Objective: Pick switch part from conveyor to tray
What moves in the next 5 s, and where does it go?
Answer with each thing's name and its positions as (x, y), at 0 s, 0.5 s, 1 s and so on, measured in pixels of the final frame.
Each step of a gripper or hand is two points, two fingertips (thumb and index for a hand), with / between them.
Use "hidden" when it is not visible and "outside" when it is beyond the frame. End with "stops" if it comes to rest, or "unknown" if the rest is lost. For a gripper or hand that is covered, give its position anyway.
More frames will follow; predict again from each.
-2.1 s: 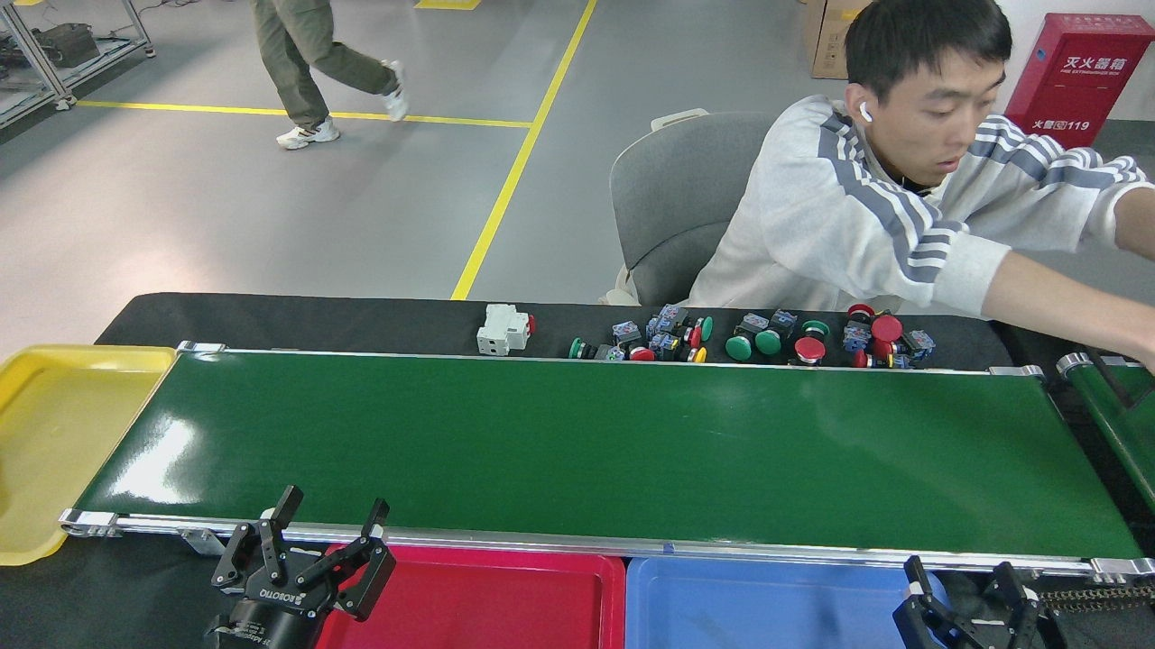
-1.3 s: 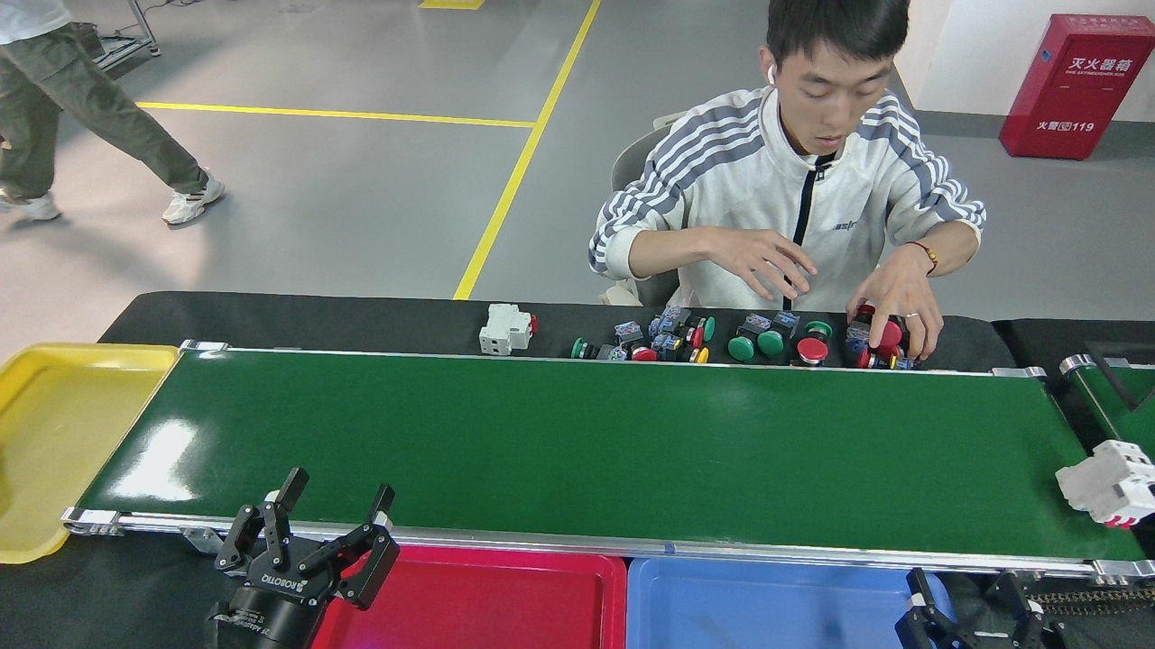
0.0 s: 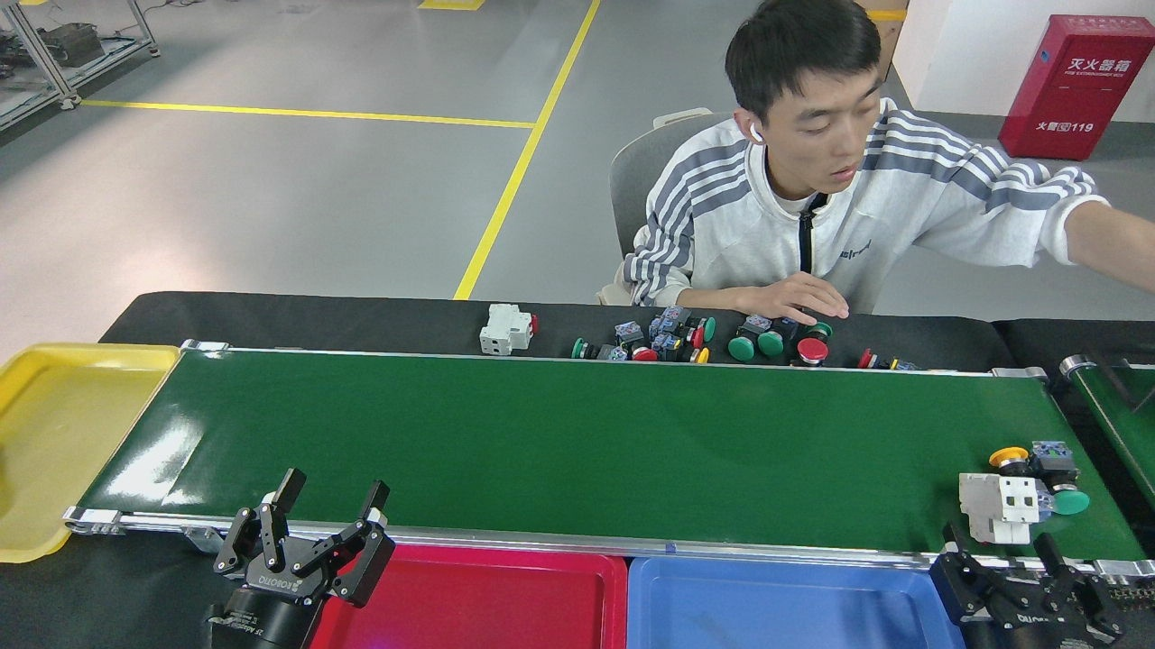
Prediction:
white circuit breaker: (998, 507) (957, 504) (870, 560) hidden hidden hidden hidden hidden hidden hidden hidden
white circuit breaker: (505, 330) (505, 330) (505, 330) (507, 329) (510, 328) (511, 328) (526, 323) (688, 305) (1133, 314) hidden hidden
yellow push-button switch: (1021, 480) (968, 474) (932, 474) (895, 474) (858, 474) (823, 473) (799, 470) (776, 470) (649, 525) (532, 606) hidden
green push-button switch: (1059, 476) (1019, 476) (973, 471) (938, 471) (901, 472) (866, 469) (834, 449) (783, 431) (640, 479) (473, 591) (426, 629)
red push-button switch: hidden hidden (1140, 440) (1071, 459) (997, 467) (958, 467) (927, 471) (894, 472) (865, 473) (842, 476) (801, 471)
red switch with yellow collar: hidden hidden hidden (1106, 452) (1043, 470) (1006, 472) (974, 476) (943, 478) (913, 480) (889, 483) (846, 479)
red push-button switch: hidden hidden hidden (1123, 440) (1078, 465) (1041, 469) (1011, 473) (979, 476) (949, 477) (927, 483) (884, 479)
red push-button switch: (884, 361) (887, 360) (843, 345) hidden hidden hidden hidden (1076, 535) (1039, 545) (1014, 552) (967, 547)
green push-button switch: (814, 337) (814, 337) (803, 346) hidden hidden hidden hidden (1101, 491) (1075, 498) (1052, 507) (1008, 502)
red push-button switch: (810, 346) (811, 346) (832, 343) hidden hidden hidden hidden hidden (1125, 511) (1103, 521) (1058, 517)
green mushroom-button switch: (747, 337) (747, 337) (742, 337) (743, 337) (745, 337) (747, 337) (764, 337) (794, 328) hidden hidden hidden
green mushroom-button switch: (778, 332) (778, 332) (771, 332) (772, 332) (774, 332) (777, 332) (791, 332) (812, 324) hidden hidden hidden
green push-button switch: (599, 350) (599, 350) (599, 350) (600, 350) (602, 350) (603, 350) (614, 350) (623, 352) (630, 352) (644, 352) (646, 352)
green switch with yellow collar: (688, 324) (688, 324) (688, 324) (689, 324) (691, 324) (693, 324) (703, 327) (713, 328) (721, 329) (735, 332) (738, 334)
red push-button switch: (635, 343) (635, 343) (635, 343) (637, 343) (639, 343) (639, 343) (650, 343) (659, 344) (667, 345) (683, 346) (685, 347)
red push-button switch: (677, 330) (677, 330) (677, 330) (678, 330) (680, 330) (682, 330) (692, 332) (701, 334) (709, 335) (724, 337) (730, 340)
yellow push-button switch: (680, 348) (680, 348) (680, 348) (682, 348) (684, 348) (684, 348) (695, 350) (704, 352) (712, 353) (728, 355) (734, 355)
hand on the left: (812, 321)/(845, 314) (769, 302)/(798, 284) (796, 330)/(816, 333) (785, 324)/(802, 323) (770, 315)/(781, 309) (765, 309)/(776, 302) (564, 315)/(515, 315) (697, 309)/(685, 311) (1090, 350)/(1153, 350) outside (785, 273)/(802, 278)
hand on the right: outside (871, 330)/(869, 357) (822, 320)/(826, 357) outside outside outside (811, 260)/(795, 282) (772, 328)/(798, 353) outside outside (824, 299)/(844, 326)
robot's left gripper: (308, 476)/(384, 488) (303, 476)/(380, 486) (287, 504)/(367, 512) (286, 501)/(365, 506) (291, 500)/(369, 506) (290, 500)/(369, 506) (290, 499)/(369, 505) (304, 489)/(382, 497) (306, 490)/(384, 499) (332, 488)/(408, 500) (327, 491)/(404, 503)
robot's right gripper: (1043, 539)/(958, 527) (960, 486)/(957, 486) (879, 541)/(852, 554) (877, 568)/(815, 603) (960, 544)/(876, 534) (879, 495)/(800, 494) (856, 478)/(781, 475) (797, 462)/(796, 462) (644, 512)/(640, 514) (571, 574)/(509, 643) (835, 556)/(754, 556)

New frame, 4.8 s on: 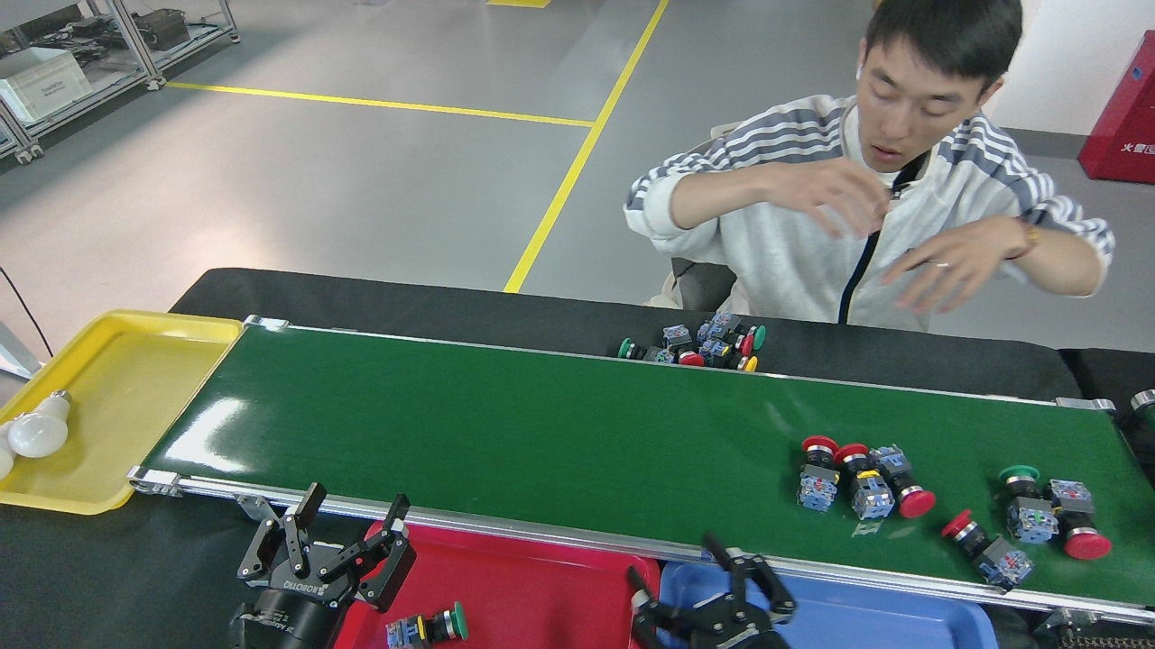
white circuit breaker: hidden (1141, 516) (1126, 520) (1102, 524) (1064, 521) (1021, 517) (987, 514) (887, 479) (837, 471) (801, 469) (786, 461)
red push-button switch: (819, 474) (778, 468) (747, 464) (721, 435) (689, 422) (653, 415) (626, 411) (543, 409) (502, 406) (482, 407) (473, 500)
red switch with yellow collar: (864, 481) (823, 477) (791, 473) (760, 468) (708, 477) (565, 552) (495, 637) (464, 644) (458, 644) (459, 644) (482, 641)
red push-button switch: (902, 481) (861, 475) (829, 473) (795, 440) (751, 422) (709, 411) (682, 409) (597, 402) (556, 398) (527, 398) (522, 389)
red push-button switch: (987, 550) (943, 544) (907, 543) (879, 529) (838, 522) (795, 515) (762, 511) (676, 495) (630, 490) (594, 487) (583, 482)
green push-button switch: (1027, 505) (986, 499) (953, 498) (920, 496) (881, 493) (840, 487) (810, 482) (721, 465) (675, 460) (639, 456) (630, 455)
red push-button switch: (1077, 519) (1035, 513) (1001, 513) (967, 512) (927, 508) (884, 501) (852, 498) (760, 476) (715, 471) (678, 467) (668, 467)
green mushroom-button switch: hidden hidden hidden (1153, 555) (1131, 561) (1089, 561) (1055, 557) (950, 515) (899, 507) (866, 501) (853, 483)
green mushroom-button switch: hidden hidden hidden (1153, 512) (1135, 516) (1106, 517) (1073, 516) (966, 474) (917, 465) (881, 462) (879, 468)
green push-button switch: (644, 352) (649, 352) (930, 304) hidden hidden (1151, 541) (1123, 548) (1013, 502) (962, 494) (926, 489) (923, 502)
green switch with yellow collar: (736, 332) (739, 338) (1059, 285) hidden hidden hidden hidden (1078, 477) (1025, 469) (987, 467) (986, 485)
red push-button switch: (684, 346) (687, 349) (952, 281) hidden hidden hidden hidden (1083, 538) (1027, 526) (987, 523) (993, 541)
red push-button switch: (725, 337) (736, 343) hidden hidden hidden hidden hidden (1126, 501) (1072, 492) (1031, 489) (1032, 511)
yellow push-button switch: (729, 355) (741, 355) hidden hidden hidden hidden hidden hidden (1099, 474) (1063, 473) (1066, 496)
hand on the left: (837, 234)/(872, 229) (719, 320)/(715, 338) (939, 273)/(956, 300) outside outside (835, 287)/(848, 291) (739, 305)/(746, 317) (641, 282)/(639, 302) (610, 269)/(606, 285) (605, 263)/(602, 278) (642, 263)/(637, 279)
hand on the right: (884, 278)/(901, 303) (749, 326)/(775, 354) (1036, 283)/(1064, 299) outside outside (925, 307)/(947, 325) (813, 318)/(827, 326) (756, 303)/(759, 313) (725, 299)/(724, 310) (717, 299)/(715, 310) (753, 305)/(751, 316)
robot's left gripper: (328, 490)/(405, 502) (329, 490)/(405, 501) (331, 486)/(408, 498) (332, 486)/(408, 498) (345, 479)/(420, 494) (385, 480)/(458, 502) (404, 470)/(476, 494) (470, 440)/(539, 460) (473, 408)/(536, 419) (483, 401)/(496, 403) (463, 473)/(477, 478)
robot's right gripper: (670, 547)/(602, 589) (906, 554)/(818, 536) (838, 511)/(758, 501) (816, 473)/(742, 467) (740, 452)/(739, 452) (609, 524)/(537, 566) (692, 517)/(616, 543) (898, 562)/(810, 547) (862, 505)/(780, 493) (851, 508)/(770, 496) (835, 476)/(757, 464)

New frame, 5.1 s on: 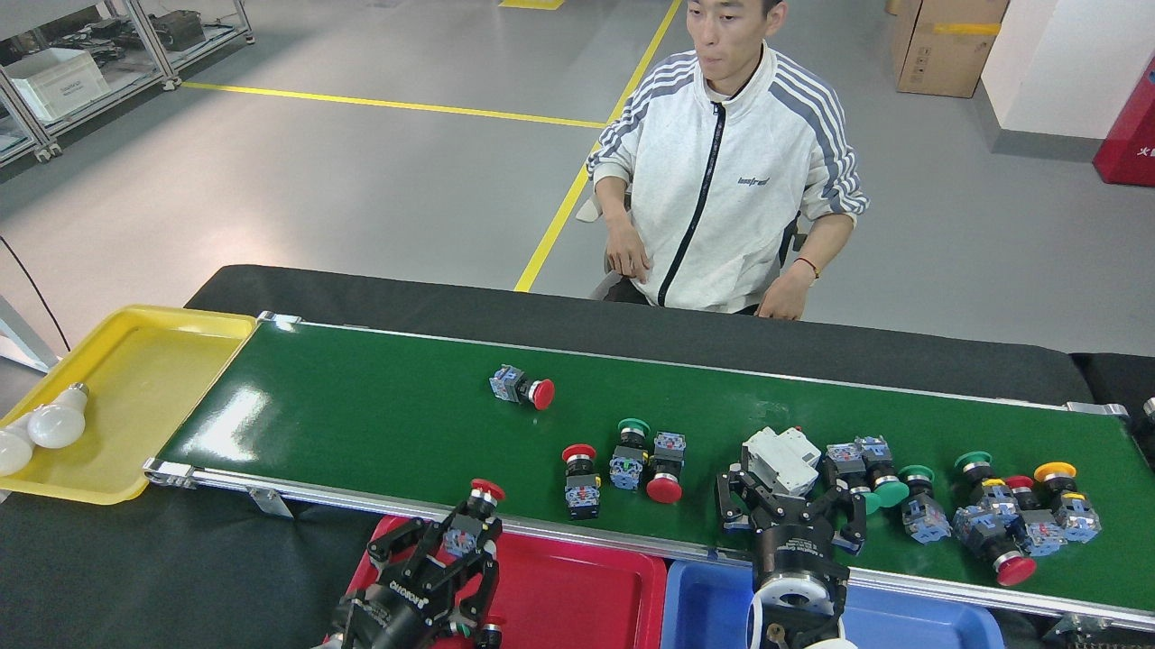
white circuit breaker: (783, 460) (759, 445) (739, 429) (754, 566) (755, 612) (749, 613) hidden (780, 616) (781, 615) (777, 616) (747, 611)
green push-button switch: hidden (440, 622) (411, 635) (394, 643) (384, 645) (381, 645) (395, 642) hidden (402, 638) (398, 640) (375, 646)
red push-button switch: (471, 519) (512, 594) (550, 613) (533, 616) (523, 617) (520, 615) (536, 613) (545, 613) (542, 613) (543, 611) (518, 616)
red switch with yellow collar: (487, 640) hidden (468, 644) (450, 646) (440, 647) (437, 647) (453, 645) hidden (460, 645) (456, 645) hidden
red push-button switch: (522, 388) (499, 382) (433, 386) (373, 393) (328, 396) (289, 396) (283, 385) (268, 377) (232, 377) (198, 377) (87, 418)
red push-button switch: (581, 481) (551, 476) (483, 476) (425, 481) (378, 484) (332, 476) (337, 462) (455, 564) (481, 587) (467, 585) (436, 594)
green push-button switch: (628, 454) (600, 449) (534, 447) (475, 450) (429, 451) (391, 436) (382, 427) (360, 420) (321, 418) (282, 417) (206, 431)
red push-button switch: (666, 467) (636, 463) (570, 460) (510, 461) (464, 462) (420, 460) (407, 452) (384, 443) (342, 443) (303, 440) (226, 459)
green mushroom-button switch: (850, 480) (827, 461) (763, 449) (699, 439) (650, 435) (606, 433) (591, 431) (568, 429) (527, 426) (486, 424) (414, 432)
green mushroom-button switch: (879, 469) (858, 454) (790, 440) (726, 430) (677, 426) (633, 424) (618, 424) (595, 420) (554, 418) (514, 417) (443, 424)
green push-button switch: (922, 505) (888, 503) (818, 486) (753, 476) (703, 470) (657, 467) (640, 467) (613, 465) (570, 462) (528, 460) (456, 466)
green switch with yellow collar: (985, 489) (957, 488) (880, 468) (816, 455) (768, 448) (720, 445) (704, 446) (665, 425) (624, 424) (583, 421) (512, 423)
red push-button switch: (994, 544) (959, 544) (883, 521) (817, 509) (766, 502) (718, 496) (700, 499) (693, 484) (637, 507) (582, 623) hidden
red push-button switch: (1032, 516) (1000, 517) (921, 493) (855, 478) (804, 470) (758, 467) (740, 467) (707, 436) (667, 433) (627, 430) (555, 431)
yellow push-button switch: (1067, 501) (1036, 504) (956, 479) (889, 462) (839, 454) (790, 449) (777, 454) (750, 456) (706, 453) (664, 449) (592, 446)
hand on the left: (650, 263)/(644, 279) (662, 265)/(656, 281) (629, 263)/(623, 279) (599, 263)/(593, 279) (584, 263)/(579, 279) (578, 265)/(574, 281) (602, 265)/(596, 281) (617, 265)/(612, 281) (611, 263)/(607, 280) (607, 263)/(603, 279) (568, 265)/(562, 279)
hand on the right: (760, 306)/(758, 317) (772, 312)/(770, 321) (739, 303)/(735, 313) (709, 299)/(704, 308) (694, 296)/(689, 306) (690, 297)/(686, 306) (712, 299)/(708, 308) (729, 301)/(725, 312) (724, 301)/(721, 310) (719, 300)/(715, 310) (680, 295)/(677, 306)
robot's left gripper: (476, 509)/(491, 517) (474, 548)/(538, 595) (310, 521)/(387, 530) (304, 538)/(382, 543) (329, 483)/(404, 485) (338, 466)/(355, 467) (347, 450)/(359, 451) (446, 541)/(502, 581) (374, 525)/(441, 549) (251, 453)/(324, 452) (211, 466)/(270, 460)
robot's right gripper: (828, 465)/(751, 453) (770, 448)/(767, 448) (752, 427)/(749, 427) (808, 561)/(751, 609) (883, 545)/(804, 546) (805, 490)/(727, 499) (744, 498)/(671, 513) (698, 475)/(693, 476) (657, 485)/(656, 485) (556, 562)/(493, 630) (682, 467)/(607, 500)

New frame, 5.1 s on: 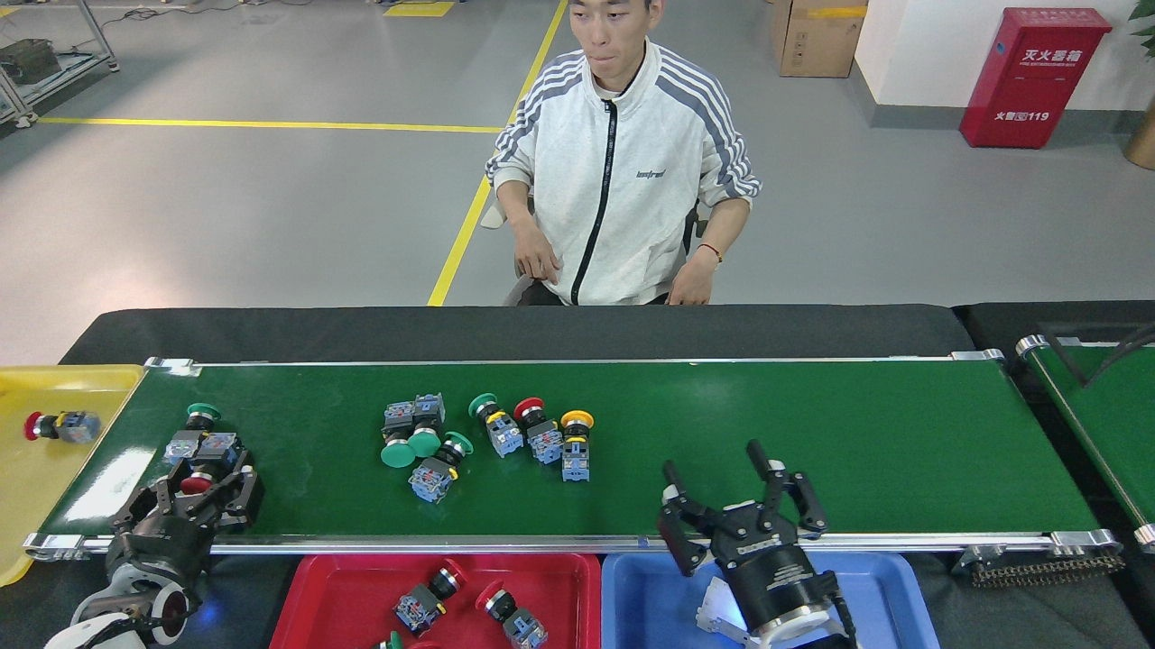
red push-button switch: (61, 427) (45, 434) (50, 431) (49, 432) (50, 431) (46, 433) (39, 436) (44, 434) (60, 425) stops
green push-button switch: (190, 434) (156, 436) (128, 435) (93, 437) (61, 458) (45, 472) (37, 476) (42, 473) (56, 465) (56, 465) (42, 464)
red push-button switch: (209, 463) (220, 468) (371, 594) (402, 607) (406, 609) (402, 610) (397, 611) (400, 610) (408, 607) stops
green mushroom-button switch: (399, 434) (355, 438) (325, 436) (291, 437) (259, 436) (216, 439) (175, 443) (146, 440) (125, 433) (92, 436) (57, 465)
green mushroom-button switch: (428, 425) (384, 427) (354, 427) (322, 426) (289, 427) (247, 429) (205, 433) (177, 431) (156, 425) (124, 424) (87, 427)
green push-button switch: (440, 467) (396, 469) (365, 471) (329, 471) (295, 471) (253, 473) (226, 472) (240, 482) (283, 515) (420, 609) (412, 635)
green switch with yellow collar: (496, 424) (454, 425) (424, 426) (390, 427) (358, 427) (316, 428) (277, 428) (254, 423) (238, 414) (208, 413) (176, 413)
red push-button switch: (540, 431) (498, 431) (467, 431) (433, 433) (401, 433) (359, 435) (317, 436) (290, 433) (272, 427) (239, 425) (206, 425)
yellow push-button switch: (576, 445) (534, 447) (502, 447) (467, 449) (434, 449) (391, 451) (347, 452) (316, 450) (293, 445) (260, 445) (226, 445)
robot's left gripper: (206, 463)/(248, 458) (220, 460)/(226, 460) (362, 585)/(382, 596) (334, 581)/(400, 615) (181, 590)/(263, 589) (175, 526)/(257, 522) (204, 475)/(268, 472) (234, 464)/(239, 464) (301, 524)/(307, 526) (390, 600)/outside (227, 562)/(304, 572)
robot's right gripper: (736, 450)/(659, 472) (863, 481)/(782, 482) (898, 501)/(814, 500) (911, 573)/(825, 572) stops

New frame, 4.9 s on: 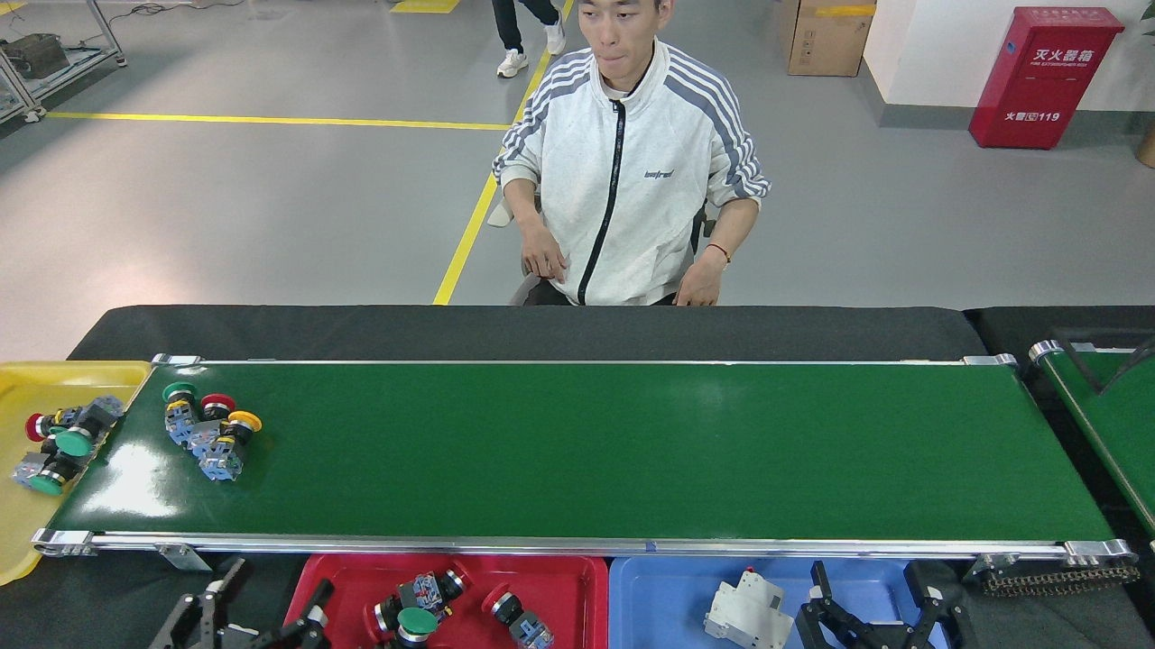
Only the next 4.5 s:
white circuit breaker: (749, 609) (746, 609) (726, 603) (695, 594) (714, 599) (759, 612) (763, 615) (760, 613) (741, 609) (740, 608)
red push-button switch: (520, 618) (517, 618) (498, 622) (471, 631) (488, 627) (528, 615) (532, 615) (527, 617) (512, 620) (511, 620)
red push-button switch: (61, 425) (53, 425) (41, 431) hidden hidden (64, 412) (70, 408) (60, 413) (23, 431) (18, 434)
red push-button switch: (435, 599) (432, 599) (412, 604) (383, 616) (402, 608) (445, 589) (449, 589) (446, 589) (428, 599) (426, 599)
green push-button switch: (43, 463) (27, 469) (14, 476) hidden hidden (36, 453) (43, 449) (33, 454) (5, 468) (4, 471)
red push-button switch: (408, 602) (404, 603) (384, 612) (355, 626) (374, 616) (420, 597) (424, 598) (417, 600) (398, 608) (395, 609)
green mushroom-button switch: (58, 465) (48, 471) (34, 478) hidden hidden (61, 457) (68, 453) (58, 458) (20, 480) (14, 483)
green mushroom-button switch: (88, 425) (76, 440) (63, 449) hidden hidden (95, 430) (103, 426) (94, 431) (60, 451) (54, 454)
green push-button switch: (412, 635) (409, 636) (391, 641) (363, 647) (380, 643) (427, 633) (461, 645) (457, 647) (441, 647) (439, 647)
green switch with yellow collar: (180, 413) (140, 415) (76, 440) (2, 485) (19, 465) (99, 417) (106, 413) (98, 416) (66, 433) (60, 436)
red push-button switch: (211, 425) (167, 428) (99, 447) (10, 478) (34, 459) (116, 408) (126, 402) (118, 404) (84, 422) (78, 425)
yellow push-button switch: (231, 445) (187, 448) (119, 468) (40, 507) (144, 537) (389, 583) (362, 586) (350, 591) (329, 601) (327, 602)
hand on the left: (567, 265)/(561, 279) (562, 266)/(557, 280) (534, 268)/(530, 283) (490, 272)/(484, 288) (516, 269)/(511, 285) (563, 262)/(561, 279) (485, 255)/(488, 278) (358, 231)/(358, 258) (116, 344)/(70, 372) (78, 398)/(25, 427)
hand on the right: (679, 294)/(675, 305) (674, 294)/(670, 305) (647, 293)/(643, 304) (605, 292)/(601, 303) (627, 293)/(625, 303) (681, 291)/(676, 303) (647, 266)/(630, 282) (598, 300)/(616, 313) (574, 303)/(595, 319) (572, 303)/(594, 319)
robot's left gripper: (250, 564)/(324, 582) (146, 512)/(228, 501) (78, 483)/(155, 467) (37, 505)/(41, 503) (143, 539)/(149, 539) (417, 588)/(434, 607) (342, 559)/(401, 607) (269, 567)/(339, 598) (146, 576)/(233, 576) (145, 577)/(232, 576)
robot's right gripper: (908, 568)/(822, 567) (908, 568)/(822, 567) (903, 555)/(817, 555) (849, 522)/(767, 531) (853, 525)/(771, 533) (931, 521)/(843, 519) (939, 525)/(850, 522) (937, 526)/(849, 523) (932, 509)/(844, 507) (920, 528)/(834, 528)

